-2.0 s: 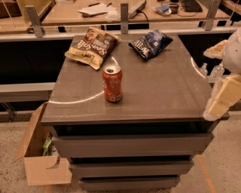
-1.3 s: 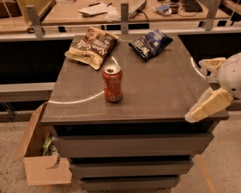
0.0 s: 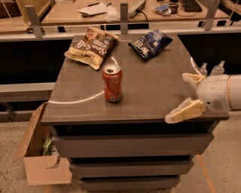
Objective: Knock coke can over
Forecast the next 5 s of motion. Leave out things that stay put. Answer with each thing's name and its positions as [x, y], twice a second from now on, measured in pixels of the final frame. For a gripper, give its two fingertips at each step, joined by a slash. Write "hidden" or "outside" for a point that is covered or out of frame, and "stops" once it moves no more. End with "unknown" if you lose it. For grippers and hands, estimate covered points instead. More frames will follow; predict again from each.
red coke can: [113, 83] [113, 83] [113, 83] [113, 83] [113, 83] [113, 83] [112, 83] [112, 81] [116, 72] [121, 64] [126, 56]
robot gripper: [183, 75]/[166, 120] [169, 74]/[154, 118] [156, 73]/[142, 116] [145, 70]/[128, 112] [138, 66]/[120, 107] [131, 64]/[111, 103] [121, 68]/[106, 96] [114, 69]/[104, 87] [117, 60]/[108, 80] [121, 52]/[113, 74] [125, 43]/[117, 68]

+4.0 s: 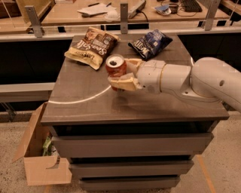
red coke can: [116, 72] [121, 64] [126, 56] [131, 50] [135, 53] [136, 61] [134, 66] [135, 68] [137, 69] [128, 72] [125, 74]
robot gripper: [117, 60]/[108, 80] [121, 52]/[113, 74] [125, 43]/[117, 68] [130, 37]/[123, 64] [133, 41]/[130, 67] [131, 49]/[133, 75] [128, 55]/[133, 79] [127, 57]/[133, 80] [128, 58]/[136, 81] [130, 46]/[147, 91] [135, 37]/[148, 92]

